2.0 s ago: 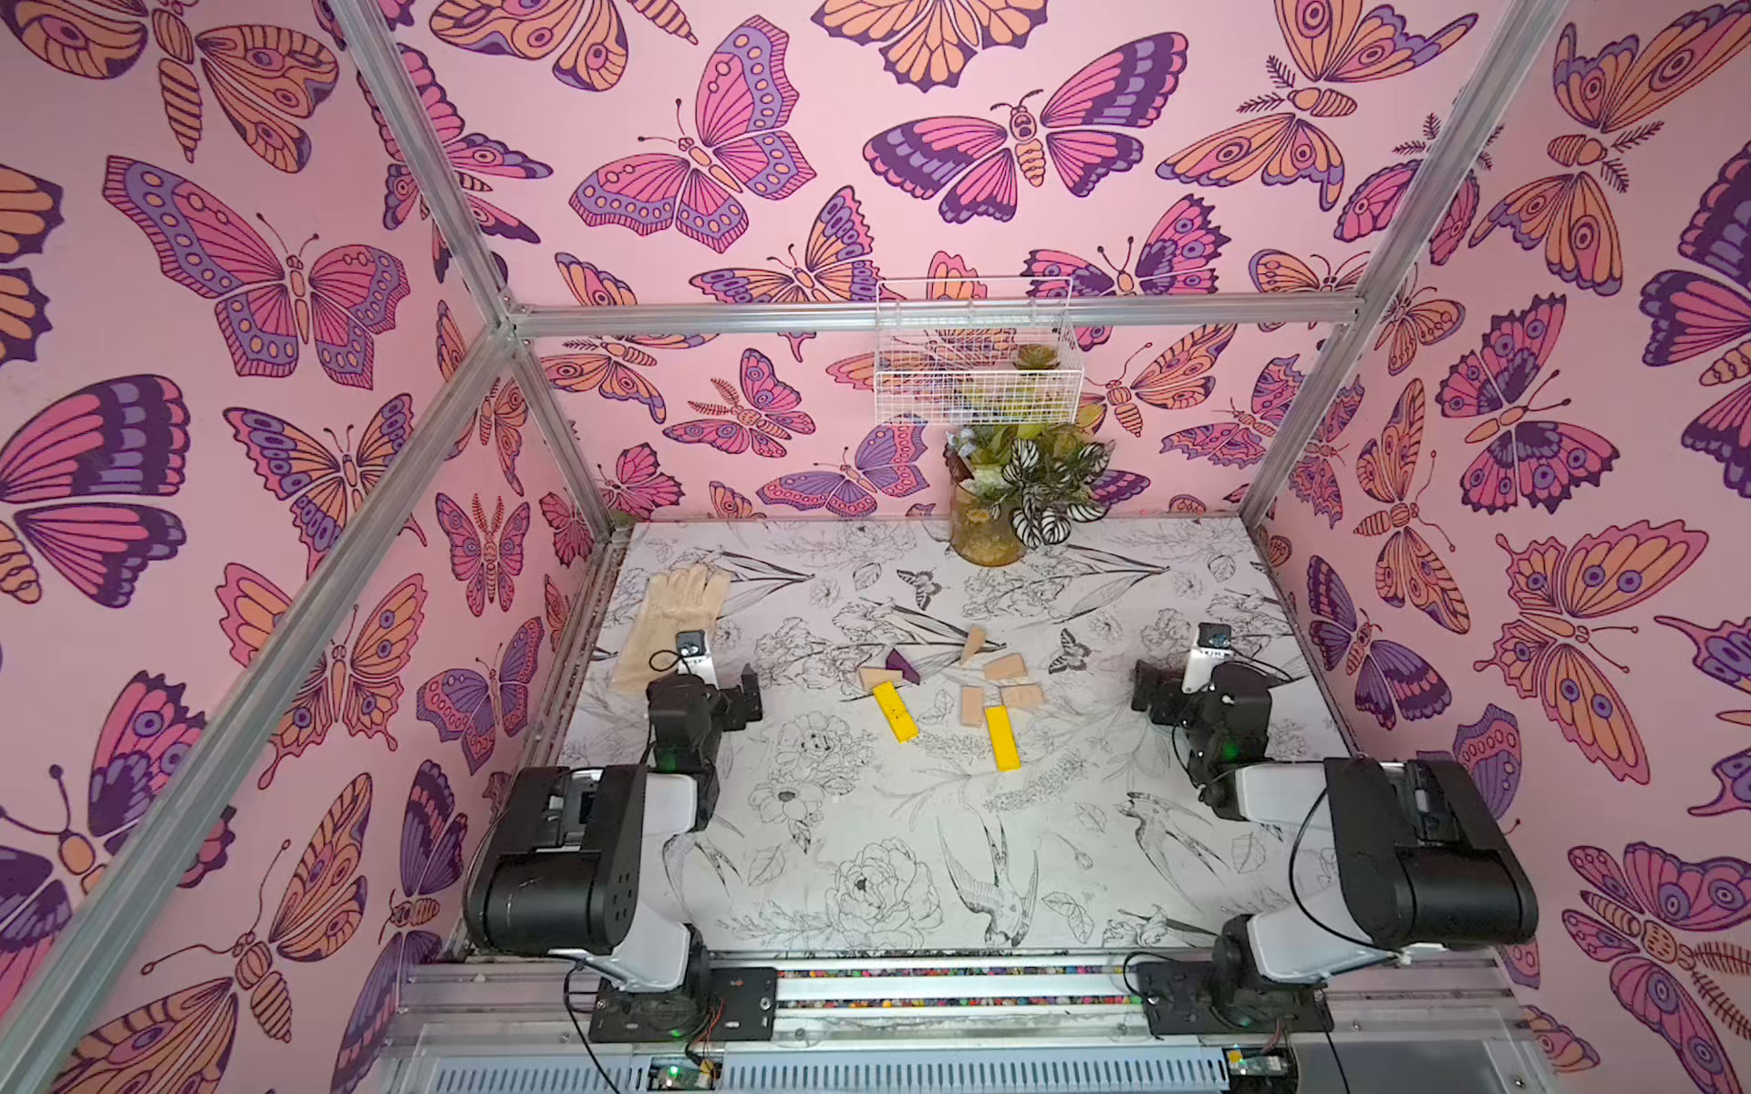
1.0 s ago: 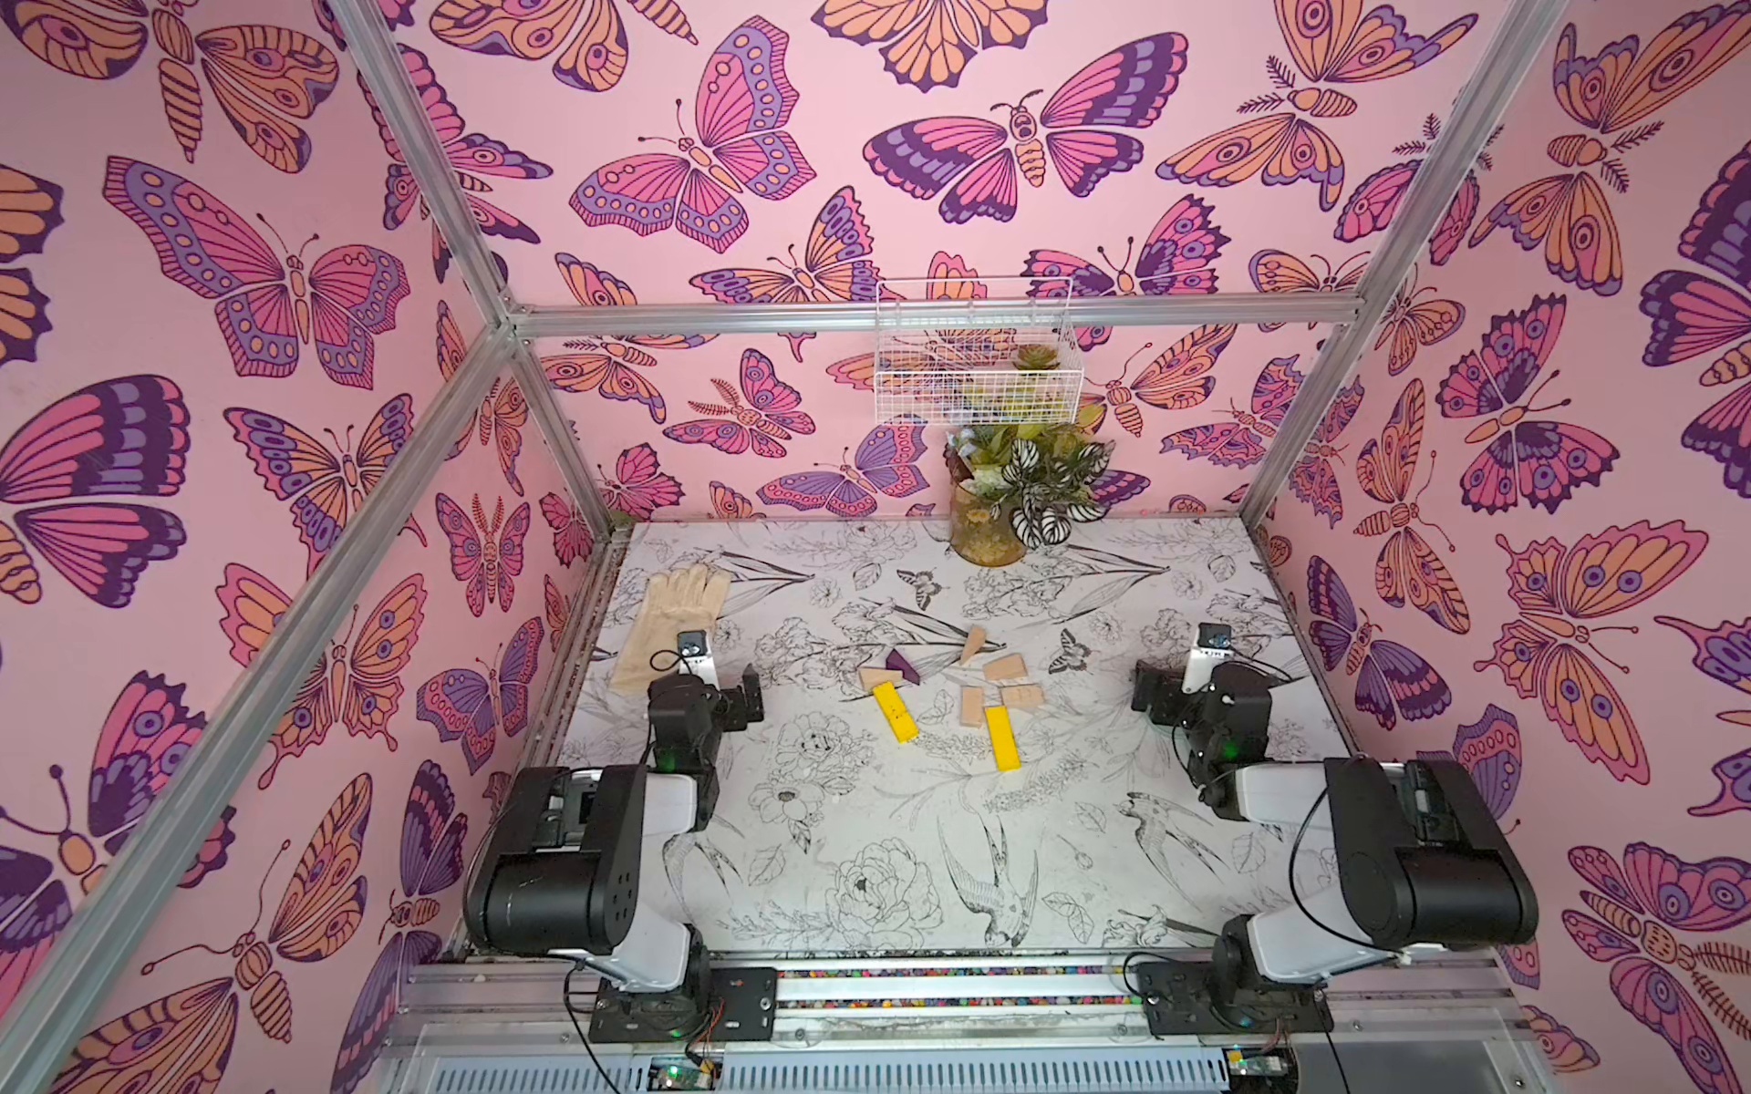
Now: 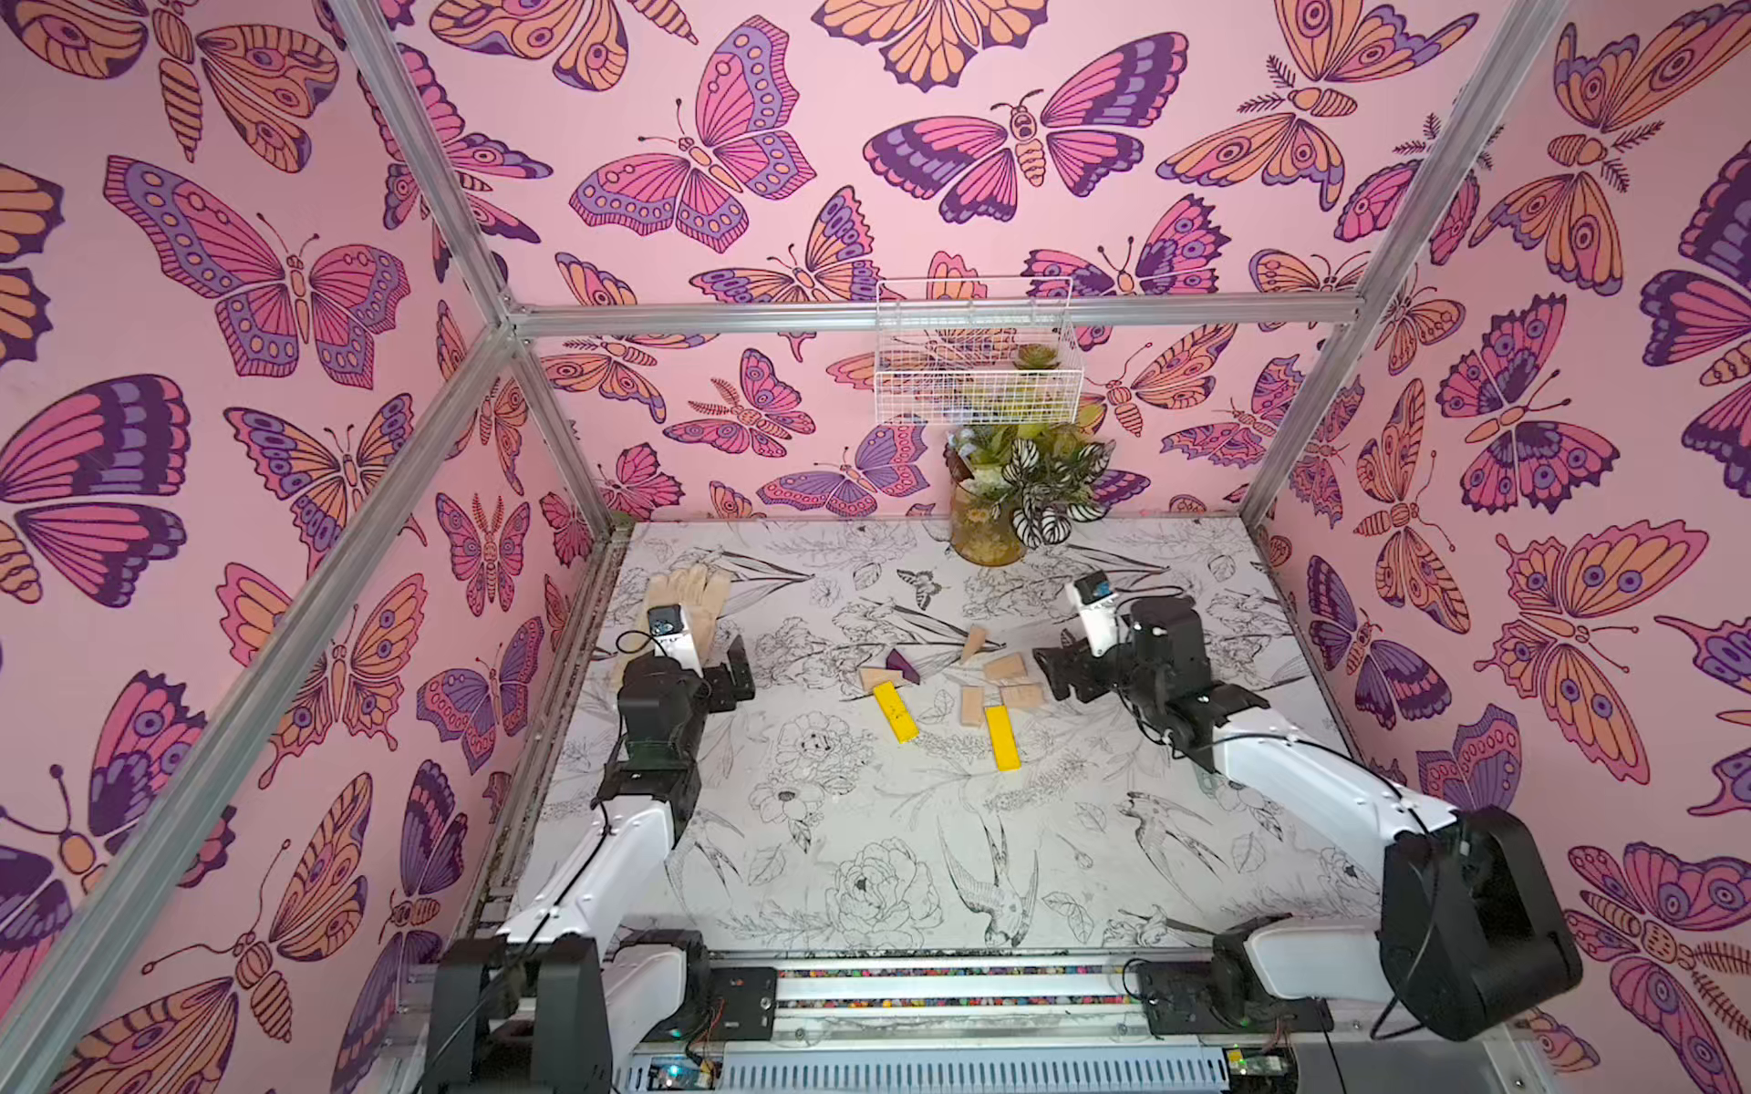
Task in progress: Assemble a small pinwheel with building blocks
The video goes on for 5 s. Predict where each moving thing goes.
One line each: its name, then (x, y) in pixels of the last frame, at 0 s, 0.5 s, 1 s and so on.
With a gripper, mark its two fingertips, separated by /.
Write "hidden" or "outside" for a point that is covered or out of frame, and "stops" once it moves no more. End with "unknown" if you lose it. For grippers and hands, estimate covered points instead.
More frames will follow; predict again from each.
yellow rectangular block: (1001, 738) (1001, 738) (1001, 738) (1001, 738) (1006, 750) (1007, 752) (1007, 752) (1007, 752) (1007, 752) (1007, 756) (1007, 775)
robot's left gripper: (668, 649)/(740, 641) (714, 681)/(779, 670) (731, 702)/(792, 689) (733, 705)/(795, 692) (735, 709)/(796, 694) stops
robot's right gripper: (1035, 653)/(1089, 627) (964, 728)/(994, 686) (966, 734)/(990, 689) (963, 717)/(979, 688) (950, 736)/(982, 717) (945, 725)/(982, 716) (936, 716)/(983, 705) (980, 684)/(1033, 679) (999, 699)/(1050, 696) (997, 696)/(1035, 695) (988, 732)/(1028, 728)

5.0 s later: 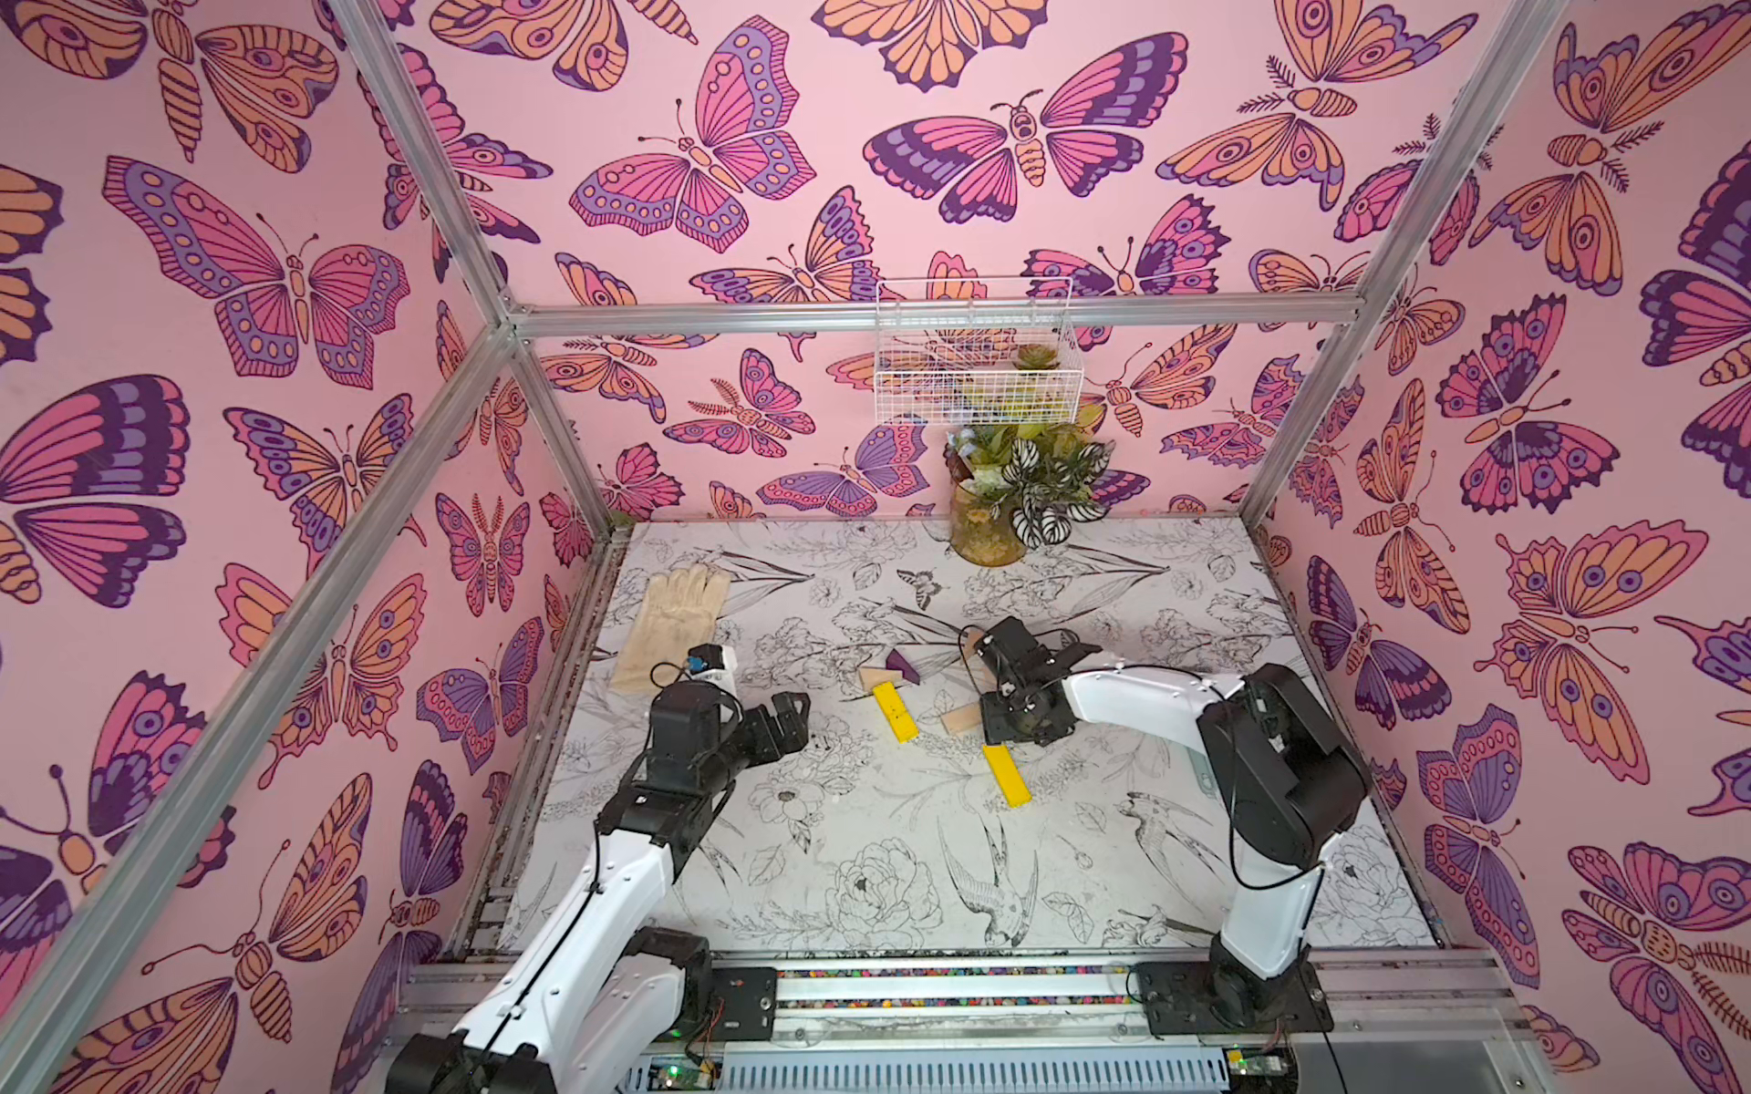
robot's right gripper: (990, 730)/(1029, 726) (959, 750)/(997, 742) (951, 742)/(989, 734) (946, 737)/(984, 729) (943, 737)/(985, 728) (941, 737)/(988, 727) (941, 733)/(988, 723) (941, 728)/(980, 719) (938, 728)/(983, 718) (938, 708)/(983, 698) (939, 702)/(960, 696)

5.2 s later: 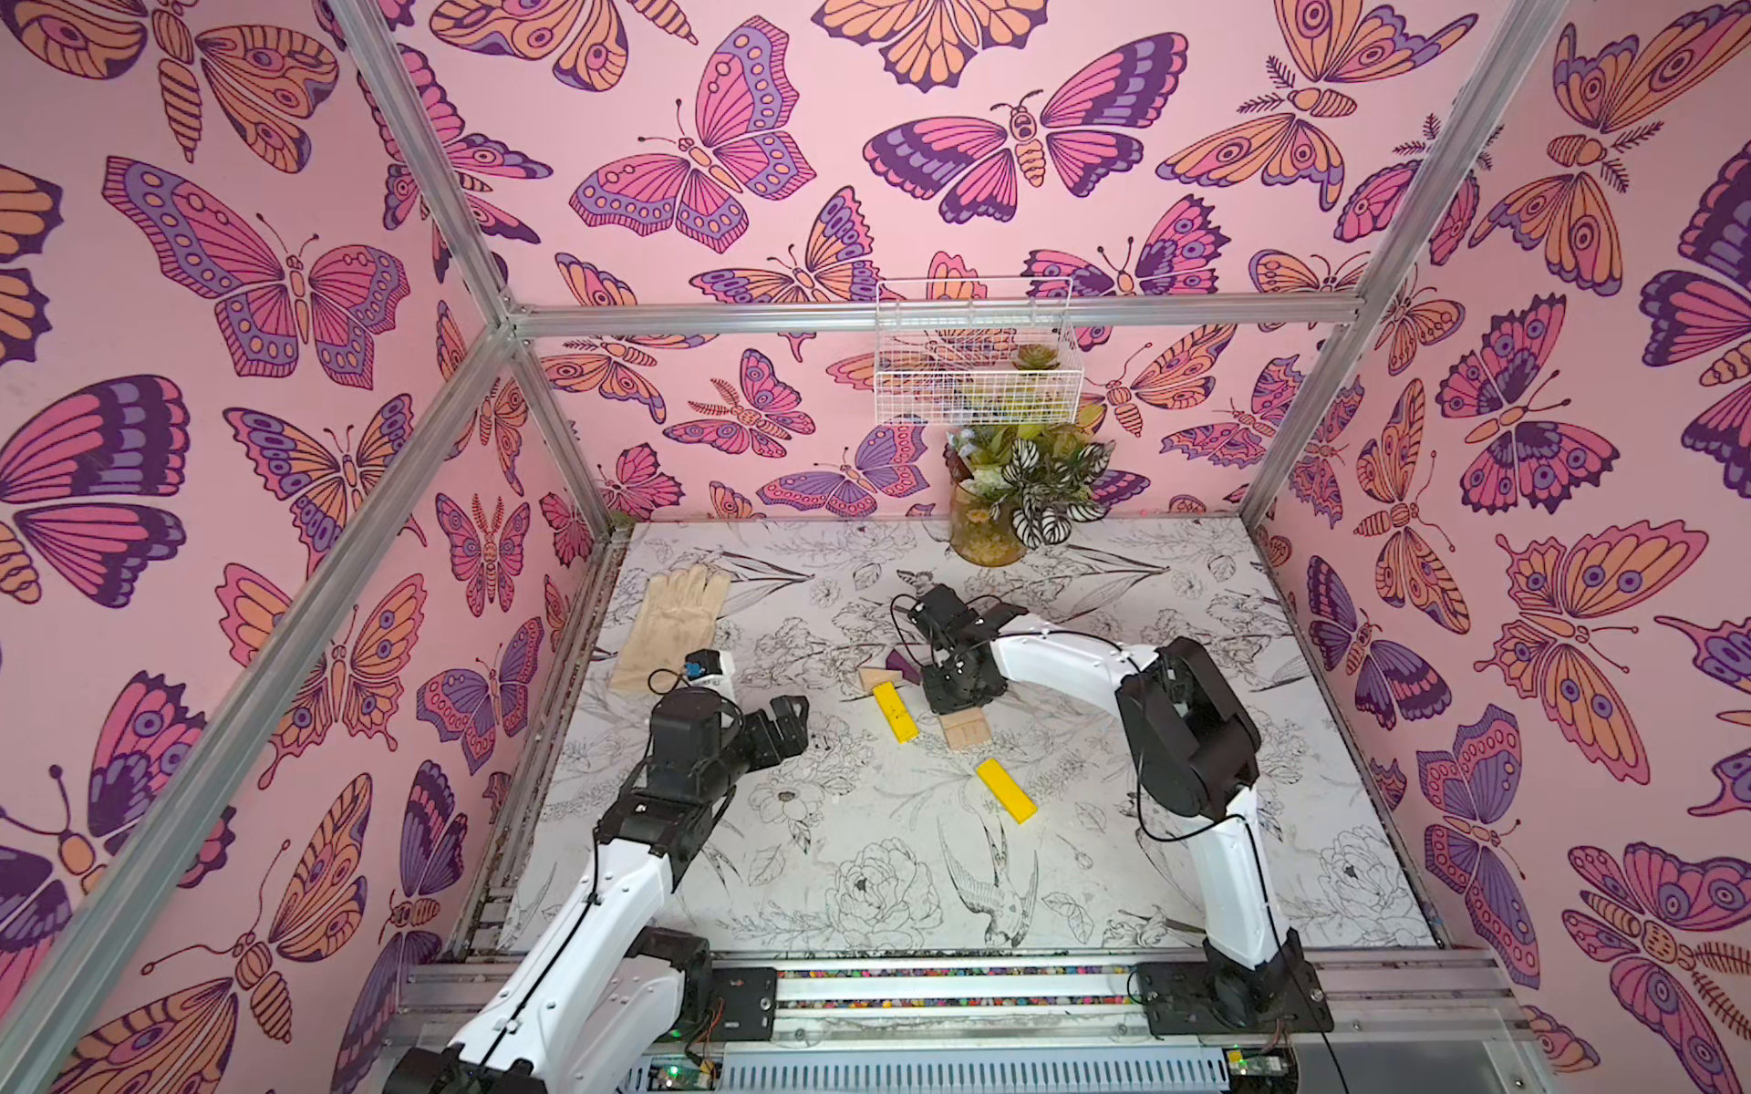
yellow rectangular block: (895, 711) (895, 711) (895, 711) (895, 711) (896, 712) (907, 743) (949, 823) (976, 849) stops
robot's left gripper: (744, 719)/(804, 702) (744, 720)/(804, 702) (744, 720)/(804, 702) (768, 707)/(829, 693) (745, 718)/(810, 695) (744, 725)/(809, 703) (783, 676)/(838, 677) (861, 656)/(894, 681) (878, 658)/(898, 681) (880, 690)/(890, 700) (915, 742)/(924, 755)
robot's right gripper: (940, 702)/(960, 697) (940, 702)/(960, 697) (938, 703)/(963, 697) (923, 648)/(954, 641) (887, 709)/(920, 696) (886, 734)/(903, 725) (957, 859)/(974, 846) (964, 824)/(1006, 801) (1054, 783)/(1100, 776) (1069, 792)/(1114, 788) (1071, 800)/(1115, 796)

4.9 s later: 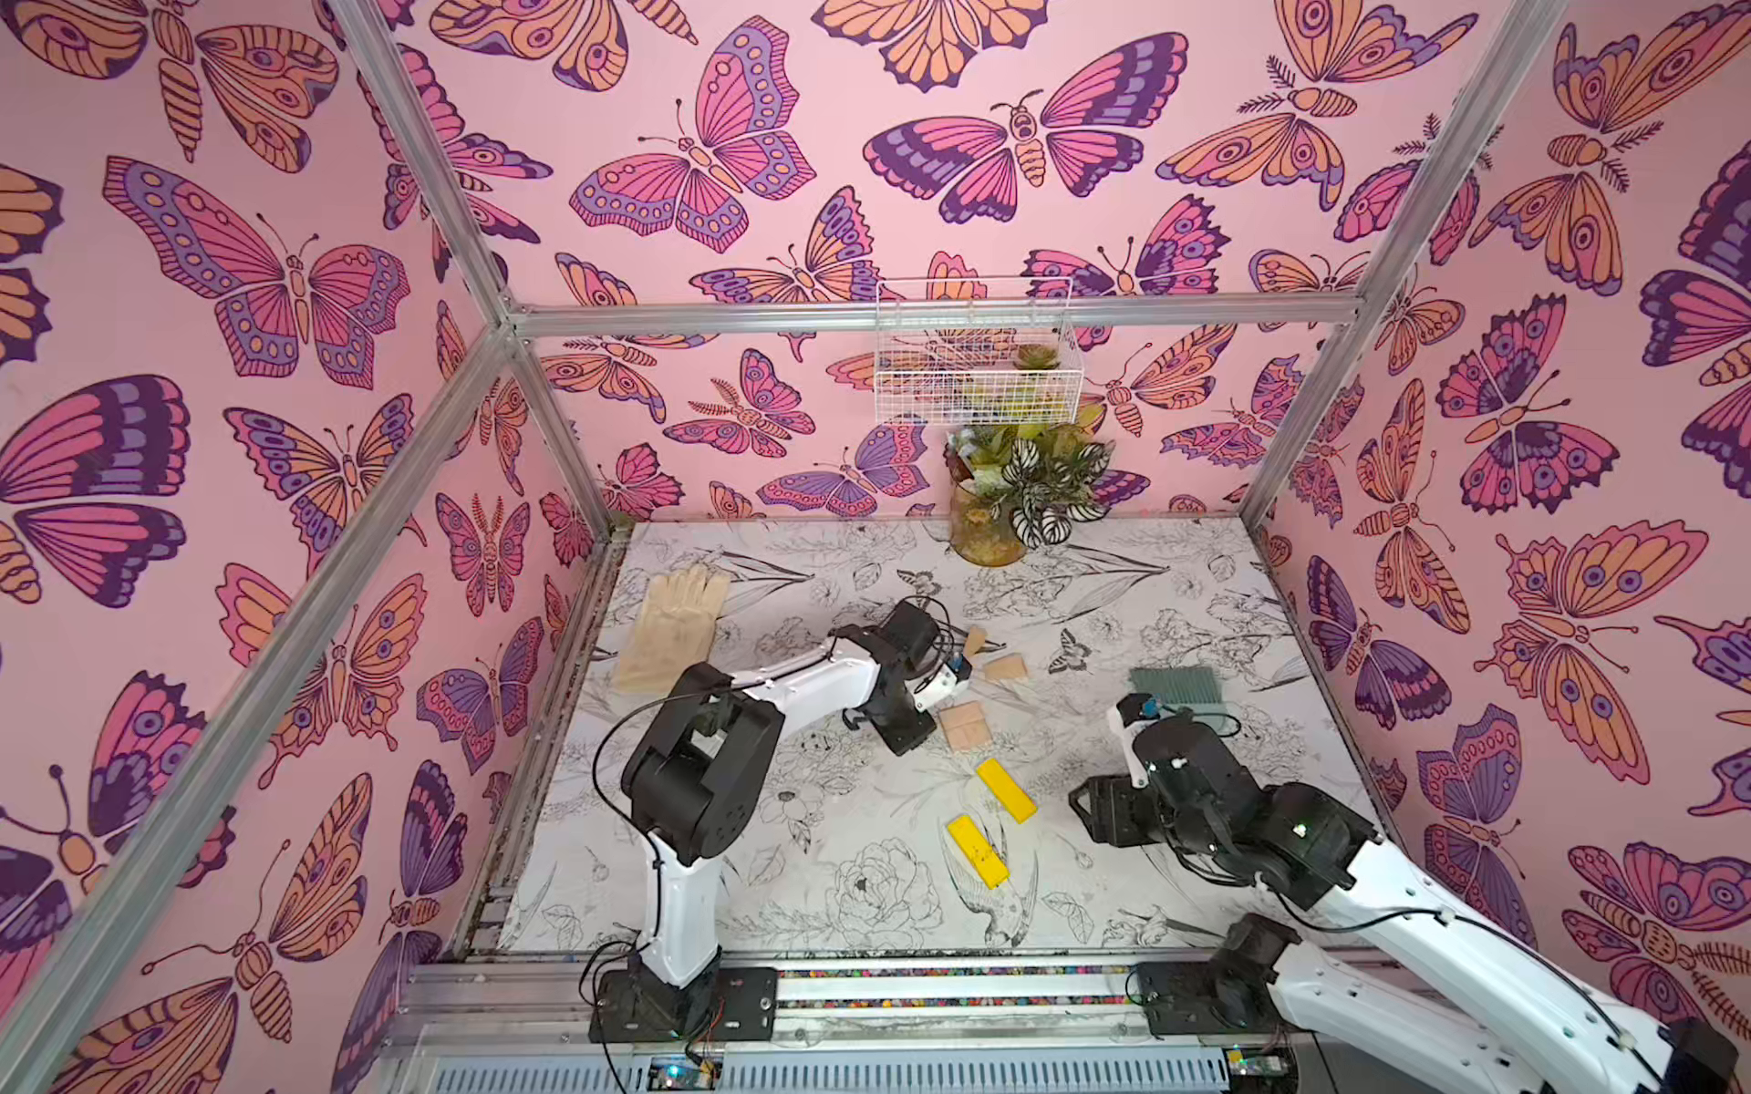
robot's left gripper: (910, 732)/(919, 744) (916, 765)/(925, 777) (923, 770)/(934, 781) (919, 762)/(943, 786) (900, 689)/(947, 716) (799, 717)/(857, 721) (794, 733)/(853, 735) (802, 738)/(860, 737) stops
robot's right gripper: (1070, 799)/(1115, 795) (1074, 804)/(1118, 802) (1074, 805)/(1118, 803) (1074, 805)/(1118, 803) (1042, 746)/(1090, 737) (923, 671)/(956, 656) (897, 684)/(924, 665) (905, 688)/(913, 682) (915, 706)/(927, 695) (889, 682)/(905, 669) (900, 685)/(908, 679)

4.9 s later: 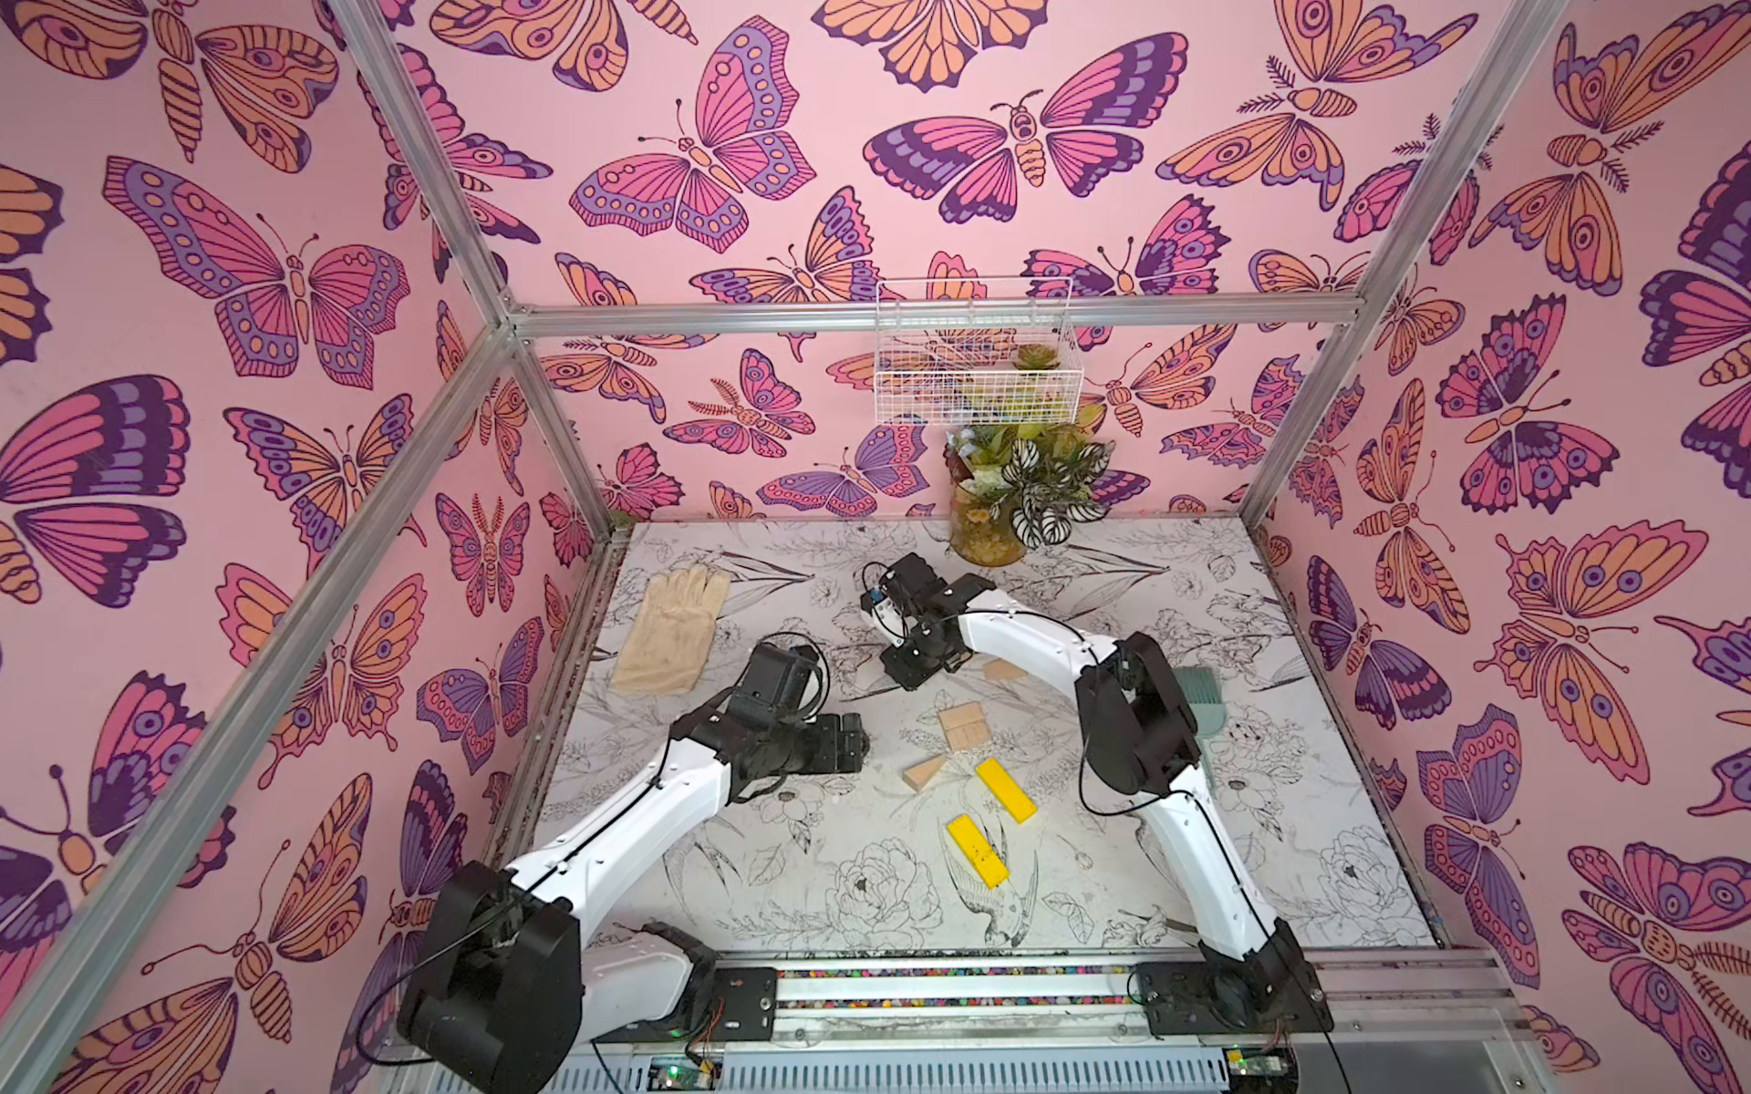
wooden rectangular block: (1004, 667) (1004, 667) (1004, 667) (1004, 667) (1004, 667) (1004, 667) (1004, 667) (1006, 670) (1015, 685) (1028, 711) (1026, 708)
robot's left gripper: (809, 748)/(867, 745) (811, 749)/(869, 744) (814, 749)/(873, 745) (816, 750)/(876, 746) (816, 745)/(877, 743) (863, 665)/(914, 672) (918, 637)/(961, 649) (938, 635)/(978, 646) (949, 640)/(988, 653) (966, 651)/(988, 659) (986, 665)/(994, 669)
robot's right gripper: (895, 679)/(902, 673) (908, 694)/(916, 687) (908, 694)/(916, 687) (903, 701)/(918, 688) (892, 683)/(921, 660) (967, 643)/(1000, 629) (1008, 658)/(1041, 653) (998, 649)/(1025, 648) (1011, 675)/(1033, 672) (1031, 689)/(1053, 687) (1046, 709)/(1069, 707)

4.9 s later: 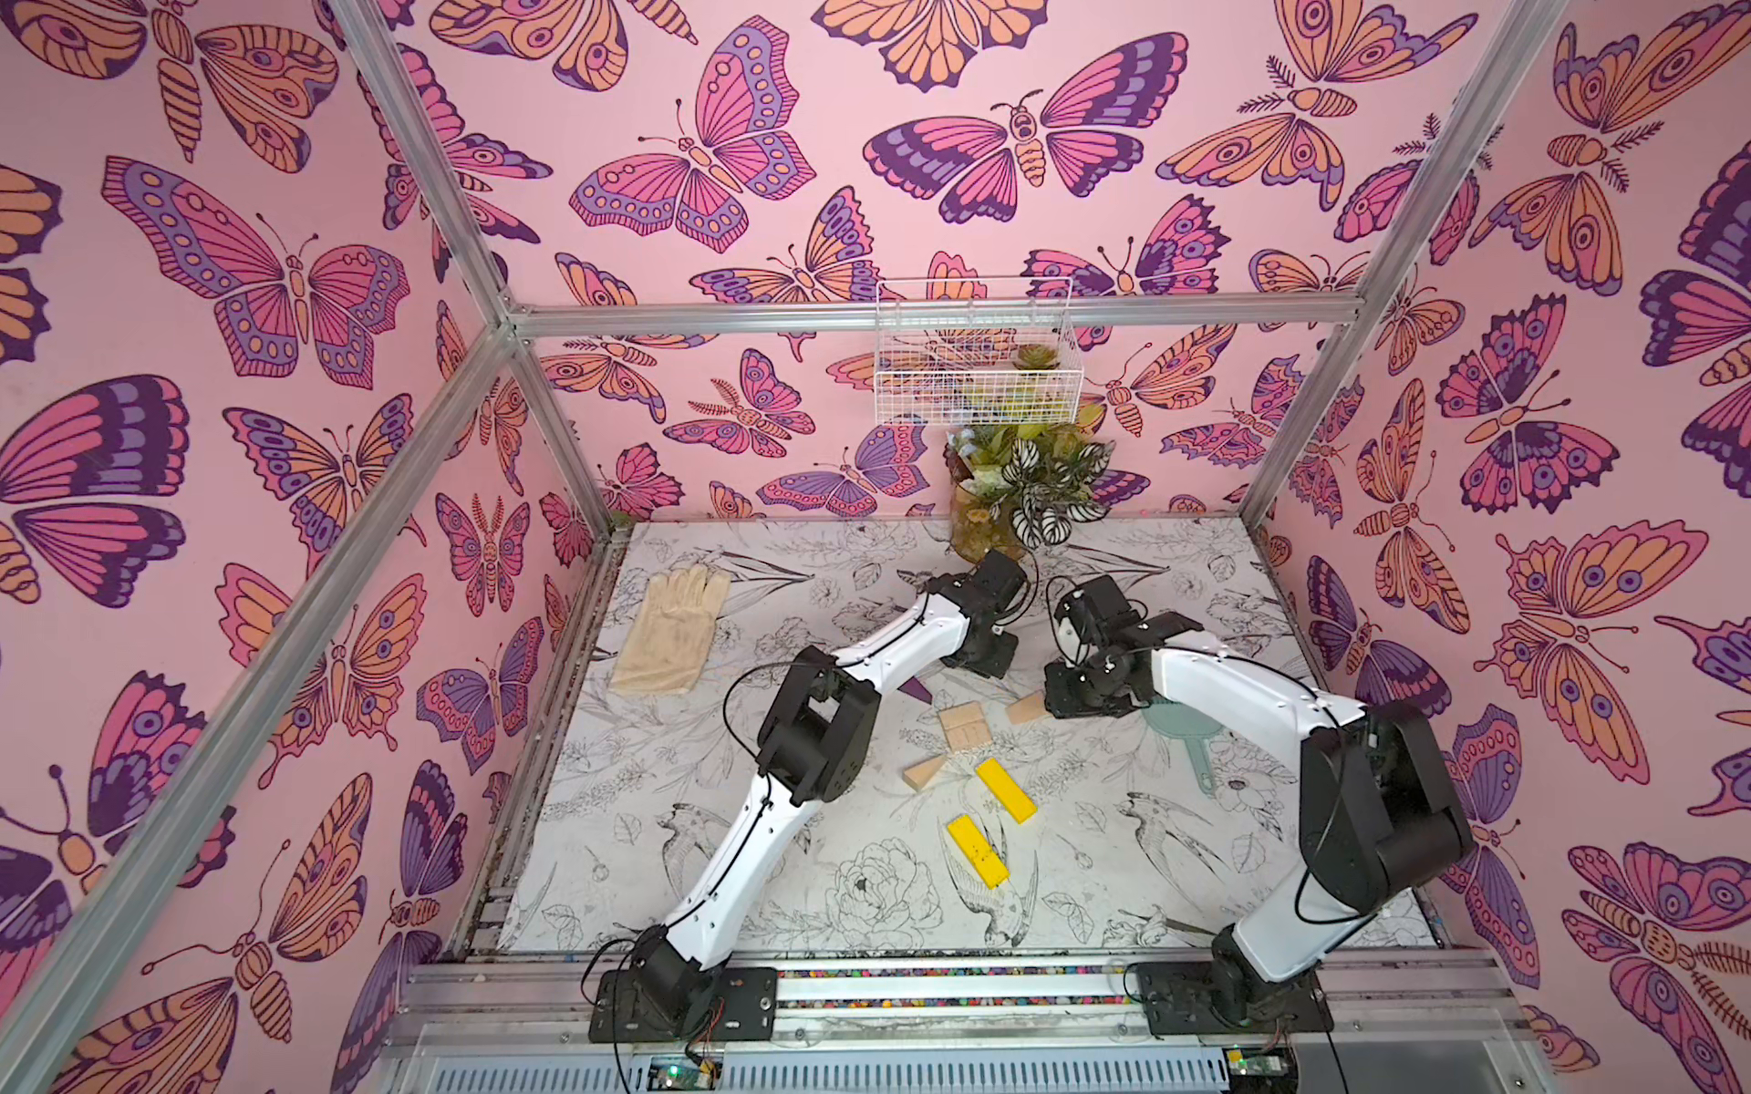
wooden rectangular block: (1026, 708) (1026, 708) (1026, 708) (1026, 708) (1026, 708) (1026, 708) (1026, 708) (1026, 708) (1015, 689) (1010, 676) (1010, 676)
robot's left gripper: (986, 664)/(995, 668) (979, 677)/(988, 680) (979, 680)/(995, 686) (980, 682)/(995, 687) (967, 683)/(1001, 694) (934, 638)/(979, 647) (838, 676)/(888, 680) (835, 693)/(884, 697) (856, 696)/(902, 704) (902, 675)/(940, 712) (980, 664)/(986, 718)
robot's right gripper: (1045, 706)/(1068, 705) (1046, 710)/(1069, 709) (1046, 711)/(1069, 710) (1046, 710)/(1069, 710) (1046, 711)/(1069, 710) (1034, 687)/(1065, 677) (1026, 714)/(1043, 677) (1033, 725)/(1045, 688) (1026, 720)/(1032, 700) (1018, 698)/(1027, 685) (1004, 705)/(1009, 698)

